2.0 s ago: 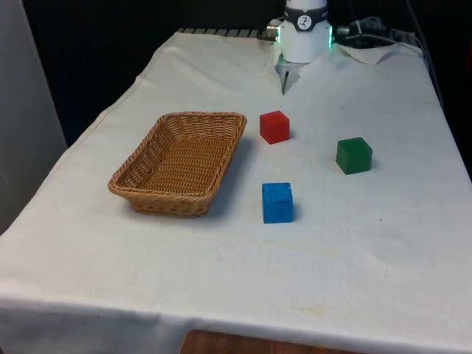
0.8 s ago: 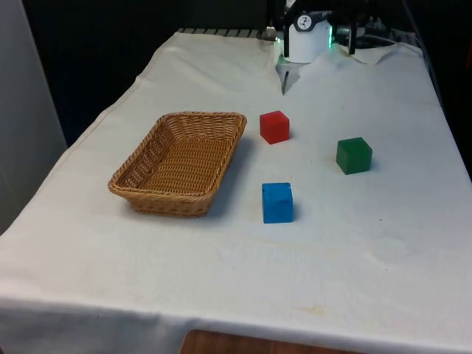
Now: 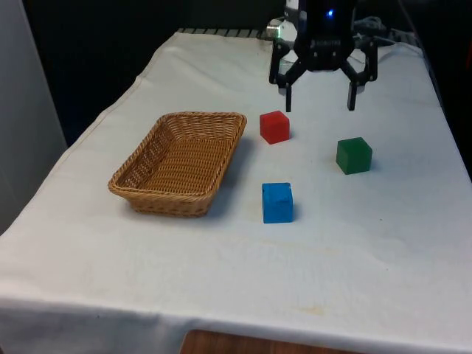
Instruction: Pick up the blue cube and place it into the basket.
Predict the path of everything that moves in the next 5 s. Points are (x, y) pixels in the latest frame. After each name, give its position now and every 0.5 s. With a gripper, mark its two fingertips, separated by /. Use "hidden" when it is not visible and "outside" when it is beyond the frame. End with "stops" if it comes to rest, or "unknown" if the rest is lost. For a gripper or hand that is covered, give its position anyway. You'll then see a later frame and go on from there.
blue cube: (277, 203) (277, 203) (277, 203) (277, 203) (277, 203) (277, 203) (277, 203) (277, 199) (278, 195) (277, 181) (276, 157)
black robot gripper: (288, 111)/(351, 109) (277, 131)/(338, 130) (269, 152)/(328, 151) (261, 172)/(318, 172) (253, 192)/(308, 193) (256, 200)/(301, 201) (259, 208)/(294, 209) (260, 206)/(294, 207) (261, 201)/(296, 202) (260, 187)/(295, 189) (257, 163)/(294, 165)

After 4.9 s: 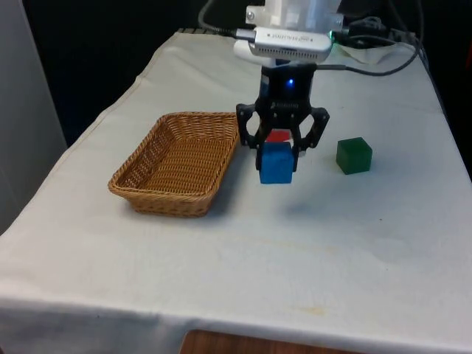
blue cube: (277, 162) (273, 135) (267, 107) (257, 80) (238, 68) (214, 78) (193, 96) (178, 113) (171, 129) (173, 147) (174, 158)
black robot gripper: (258, 169)/(294, 170) (254, 141)/(292, 143) (247, 112)/(286, 115) (238, 85)/(276, 88) (219, 74)/(256, 77) (197, 84)/(233, 86) (177, 102)/(211, 103) (162, 119)/(195, 119) (155, 135)/(187, 135) (157, 152)/(189, 152) (159, 163)/(191, 161)

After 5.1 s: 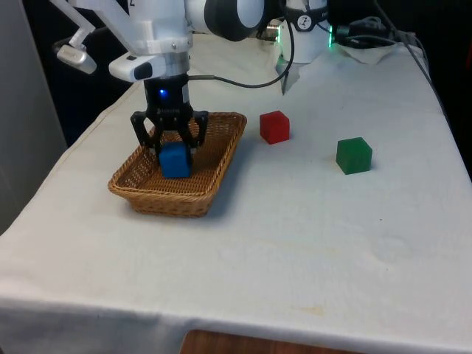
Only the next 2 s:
black robot gripper: (159, 164)/(191, 163) (153, 156)/(195, 154) (147, 145)/(198, 143) (146, 123)/(198, 121) (145, 100)/(199, 98)

